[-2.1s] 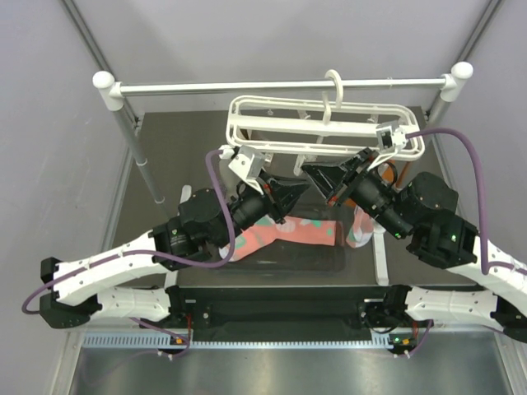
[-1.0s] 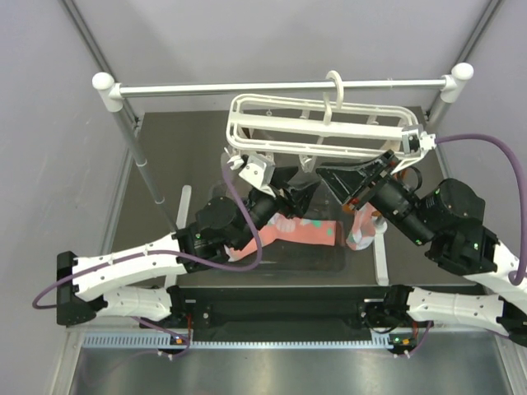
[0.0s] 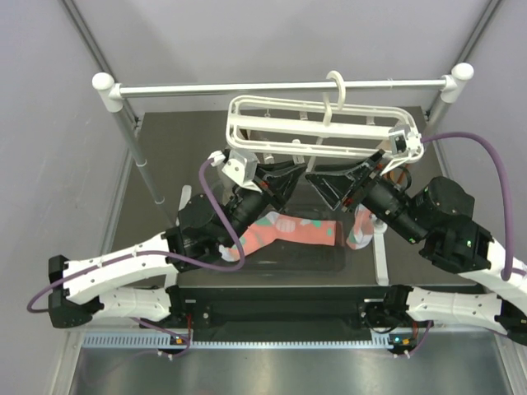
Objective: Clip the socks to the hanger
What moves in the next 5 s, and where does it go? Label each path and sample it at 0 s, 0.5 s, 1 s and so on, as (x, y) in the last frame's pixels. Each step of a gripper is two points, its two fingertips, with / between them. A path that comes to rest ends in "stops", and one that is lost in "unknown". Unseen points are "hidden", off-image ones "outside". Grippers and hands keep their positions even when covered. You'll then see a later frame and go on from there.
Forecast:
white clip hanger: (324, 129) (329, 129) (332, 129) (334, 129) stops
robot's left gripper: (301, 162)/(303, 164) (303, 169)/(305, 170) (309, 183)/(310, 185) (308, 185)/(309, 186) (298, 181)/(307, 188) (293, 178)/(311, 189) (302, 177)/(318, 189) (305, 172)/(322, 187) (321, 180)/(323, 182) stops
robot's right gripper: (307, 173)/(315, 167) (298, 172)/(311, 163) (301, 168)/(313, 161) (308, 166)/(315, 162) (308, 165)/(310, 164) (310, 166)/(311, 165) (313, 167)/(314, 166) (314, 169)/(315, 168) (318, 170)/(320, 169) (317, 177)/(324, 171) (310, 172)/(321, 165)

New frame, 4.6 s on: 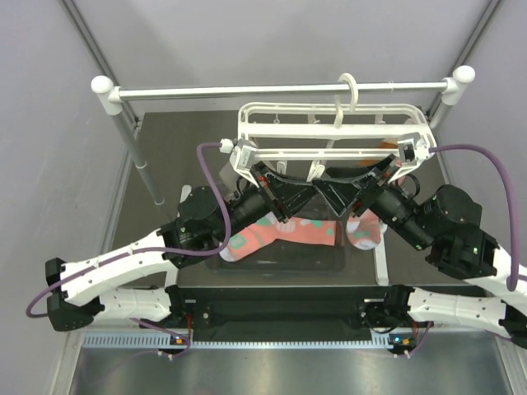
robot's left gripper: (321, 184)/(322, 185) (321, 184)/(323, 185) (321, 184)/(322, 185) (303, 182)/(314, 191) (306, 180)/(318, 193) (316, 179)/(316, 179) (311, 180)/(312, 181) (312, 182)/(313, 183) (316, 185)/(316, 186) stops
robot's right gripper: (312, 178)/(325, 169) (309, 169)/(318, 163) (306, 167)/(311, 164) (305, 167)/(310, 164) (304, 166)/(309, 165) (306, 166)/(310, 165) (309, 170)/(318, 167) (300, 167)/(310, 164) (304, 167)/(310, 165) (308, 165)/(312, 164) (304, 166)/(309, 165)

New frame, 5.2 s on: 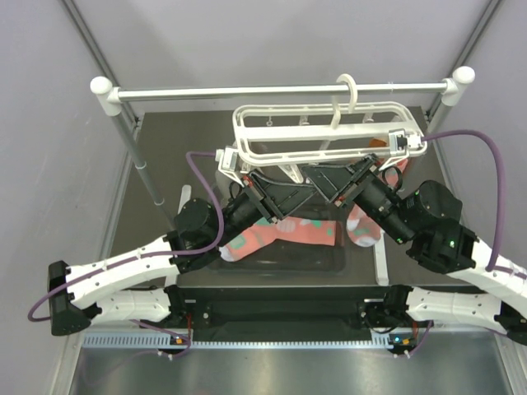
pink dotted sock: (278, 234) (278, 234) (278, 234) (278, 234) (278, 234) (278, 234) (278, 234) (279, 234) (279, 235) (280, 245) (284, 246)
white clip hanger: (330, 132) (332, 130) (334, 127) stops
robot's left gripper: (317, 187)/(317, 187) (298, 194)/(305, 197) (290, 204)/(299, 212) (291, 229)/(296, 234) (294, 227)/(304, 236) (304, 228)/(314, 234) (317, 223)/(328, 234) (315, 216)/(323, 234) (323, 218)/(327, 226) (306, 233)/(306, 234) (297, 240)/(297, 241)
robot's right gripper: (304, 166)/(307, 166) (304, 165)/(307, 164) (304, 162)/(308, 162) (309, 159)/(314, 159) (312, 159)/(318, 158) (314, 158)/(320, 157) (319, 159)/(325, 158) (322, 159)/(327, 158) (322, 159)/(327, 158) (314, 161)/(320, 160) (310, 161)/(316, 160)

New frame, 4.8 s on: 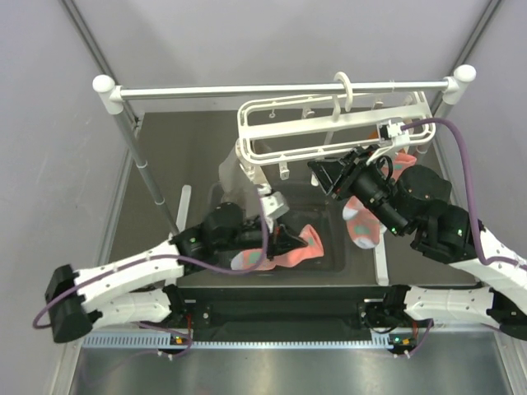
pink dotted sock: (281, 251) (290, 235) (292, 225) (293, 218) (294, 214) (295, 212) (296, 212) (301, 212) (313, 208) (317, 208) (305, 215)
robot's left gripper: (306, 241)/(306, 241) (295, 225)/(295, 225) (297, 202)/(297, 203) (296, 195)/(296, 195) (295, 191)/(295, 191) (297, 187)/(297, 187) (299, 187)/(299, 187) (300, 186)/(300, 186) (288, 177)/(306, 192) (278, 195)/(295, 211) (257, 236)/(272, 246)
robot's right gripper: (311, 161)/(316, 160) (307, 161)/(313, 159) (302, 161)/(307, 160) (302, 163)/(307, 161) (301, 163)/(306, 162) (303, 165)/(308, 164) (304, 166)/(310, 164) (299, 170)/(313, 165) (313, 185)/(336, 175) (314, 232)/(334, 215) (291, 249)/(313, 238)

